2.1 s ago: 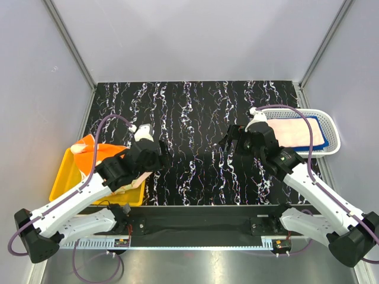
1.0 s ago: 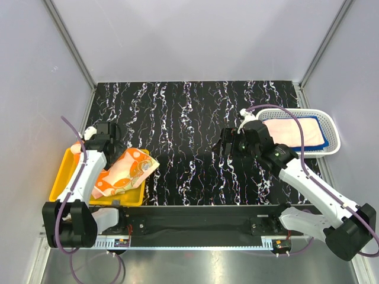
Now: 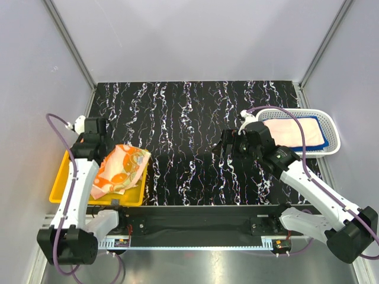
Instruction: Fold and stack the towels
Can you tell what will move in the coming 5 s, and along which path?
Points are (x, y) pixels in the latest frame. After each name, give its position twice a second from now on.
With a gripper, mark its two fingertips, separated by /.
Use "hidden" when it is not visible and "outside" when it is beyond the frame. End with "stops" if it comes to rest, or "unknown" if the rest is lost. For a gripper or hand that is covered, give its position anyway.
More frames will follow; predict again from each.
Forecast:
orange fox towel: (115, 167) (132, 141) (166, 146) (187, 156) (208, 167) (213, 169) (213, 169) (213, 169) (214, 155) (218, 147) (211, 150)
robot's left gripper: (110, 146)/(110, 146) (120, 116)/(120, 116) (192, 126)/(192, 126) (202, 192)/(202, 192) (188, 158)/(200, 157) (188, 141)/(198, 140) (194, 136)/(201, 135) (197, 135)/(197, 135) (188, 122)/(188, 122) (177, 130)/(177, 130) (169, 119)/(169, 119)
robot's right gripper: (213, 150)/(230, 150) (214, 145)/(231, 145) (227, 130)/(247, 133) (228, 146)/(248, 150) (229, 153)/(247, 158) (228, 151)/(244, 160) (230, 149)/(242, 158) (233, 152)/(234, 153) (236, 127)/(236, 127) (247, 111)/(247, 111) (255, 111)/(255, 111)

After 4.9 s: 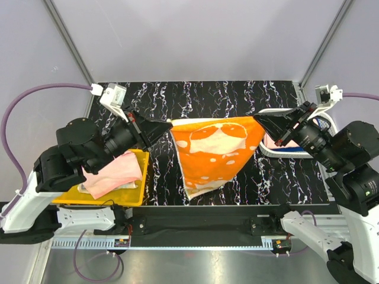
orange fox towel: (213, 151) (197, 139) (198, 140) (197, 150) (197, 156) stops
robot's left gripper: (170, 122)/(170, 122) (169, 79)/(169, 79) (178, 98)/(178, 98) (173, 119)/(173, 119) (172, 144)/(172, 144) (171, 144)/(171, 144) (166, 156)/(172, 154) (167, 152)/(174, 151) (169, 155)/(178, 153) (170, 156)/(176, 155) (166, 158)/(175, 157)
robot's right gripper: (256, 112)/(256, 112) (227, 88)/(227, 88) (223, 102)/(223, 102) (220, 121)/(220, 121) (220, 144)/(220, 144) (220, 146)/(220, 146) (218, 158)/(223, 159) (221, 156)/(226, 157) (220, 160)/(224, 161) (221, 161)/(221, 161) (221, 160)/(221, 160)

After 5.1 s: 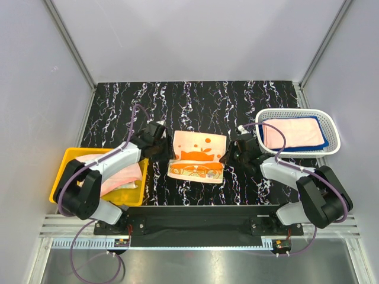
orange fox towel: (197, 157) (197, 157) (197, 157) (198, 159) (199, 162) (198, 165) (198, 165) (198, 164) (198, 163) (198, 161) (199, 158)
robot's left gripper: (166, 159)/(175, 157) (167, 164)/(175, 161) (171, 160)/(176, 159) (171, 167)/(174, 166) (175, 178)/(178, 177) (171, 145)/(178, 143) (164, 146)/(172, 146) (165, 143)/(173, 143) (167, 141)/(174, 141) (170, 139)/(175, 138) (173, 137)/(173, 137)
robot's right gripper: (221, 160)/(221, 160) (217, 161)/(217, 161) (216, 170)/(220, 171) (217, 173)/(221, 173) (222, 178)/(226, 179) (222, 151)/(228, 153) (219, 145)/(226, 146) (219, 141)/(226, 142) (219, 140)/(223, 140) (221, 140)/(222, 140) (221, 137)/(221, 137)

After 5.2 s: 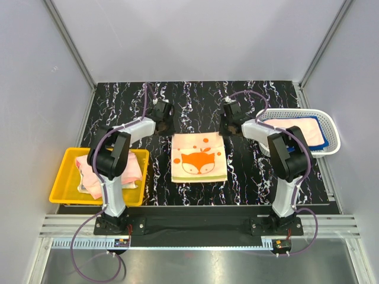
orange fox towel: (199, 157) (198, 150) (199, 158) (198, 161) (198, 162) (198, 162) (199, 163) (198, 164) stops
robot's left gripper: (173, 134)/(173, 134) (171, 126)/(171, 126) (172, 141)/(172, 141) (171, 151)/(171, 151) (172, 161)/(172, 161) (169, 158)/(174, 158) (178, 160)/(180, 160) (175, 166)/(175, 166) (177, 159)/(181, 159) (203, 166)/(206, 167) (205, 172)/(208, 172)
robot's right gripper: (221, 133)/(221, 133) (223, 128)/(223, 128) (226, 144)/(226, 144) (224, 156)/(224, 156) (224, 162)/(224, 162) (225, 162)/(229, 162) (223, 168)/(224, 168) (227, 176)/(229, 177) (223, 164)/(236, 168) (218, 165)/(229, 168) (216, 166)/(217, 166)

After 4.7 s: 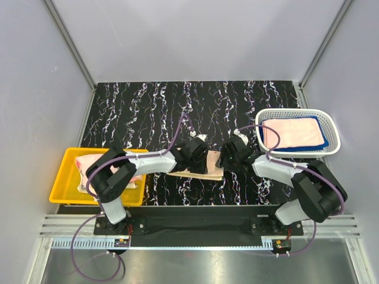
orange fox towel: (196, 164) (202, 160) (224, 148) (257, 129) (269, 122) (275, 121) (280, 126) (282, 133) stops
robot's left gripper: (204, 171)/(207, 171) (200, 167)/(203, 167) (175, 150)/(178, 150) (167, 157)/(171, 158) (166, 158)/(170, 159) (167, 159)/(171, 160) (170, 162)/(173, 163) (170, 162)/(173, 164) (168, 161)/(172, 163) (158, 156)/(167, 157) (122, 159)/(134, 150)
robot's right gripper: (217, 164)/(225, 167) (219, 166)/(219, 166) (248, 139)/(248, 139) (275, 121)/(275, 121) (286, 112)/(286, 112) (297, 112)/(297, 112) (298, 123)/(318, 126) (267, 123)/(286, 129) (256, 125)/(271, 134) (264, 116)/(280, 127) (232, 123)/(249, 129)

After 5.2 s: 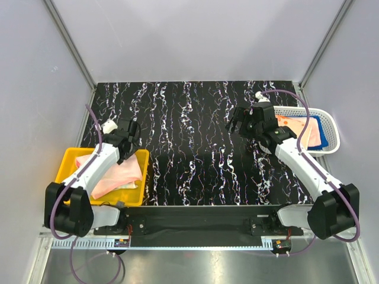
pink rabbit towel: (108, 174) (109, 173) (114, 167) (119, 150) (157, 145) (199, 159) (209, 169) stops
robot's left gripper: (121, 158)/(132, 149) (121, 153)/(125, 149) (120, 134)/(120, 134) (123, 111)/(123, 111) (171, 82)/(171, 82) (230, 173)/(230, 173) (214, 185)/(222, 190) (173, 181)/(181, 176) (172, 182)/(179, 176) (172, 175)/(173, 175) (168, 152)/(174, 148)
robot's right gripper: (227, 127)/(245, 132) (225, 127)/(243, 131) (225, 127)/(242, 132) (225, 120)/(243, 125) (233, 106)/(252, 110) (251, 105)/(272, 111) (235, 114)/(254, 117) (189, 133)/(202, 128) (179, 145)/(189, 138) (184, 139)/(185, 138) (204, 128)/(204, 128)

